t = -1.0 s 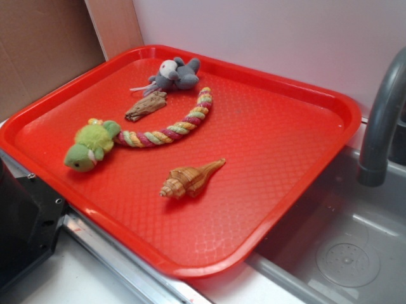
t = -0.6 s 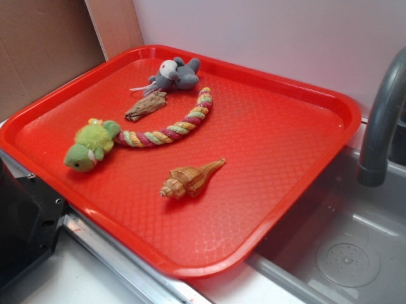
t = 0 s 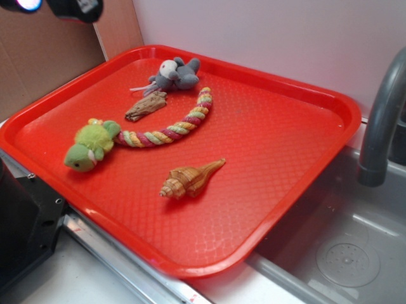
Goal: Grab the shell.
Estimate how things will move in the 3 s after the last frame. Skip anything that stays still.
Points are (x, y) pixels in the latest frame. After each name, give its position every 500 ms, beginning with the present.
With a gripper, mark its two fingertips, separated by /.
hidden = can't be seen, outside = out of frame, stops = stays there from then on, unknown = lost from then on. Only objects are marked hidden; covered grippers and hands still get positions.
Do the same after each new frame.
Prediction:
tan spiral seashell: (189, 180) (189, 180) (189, 180) (189, 180) (185, 155) (161, 79) (113, 1)
robot's right gripper: (47, 13)/(92, 19) (134, 88)/(178, 95) (167, 153)/(206, 170) (173, 186)/(212, 208) (178, 183)/(210, 203) (161, 85)/(190, 96) outside

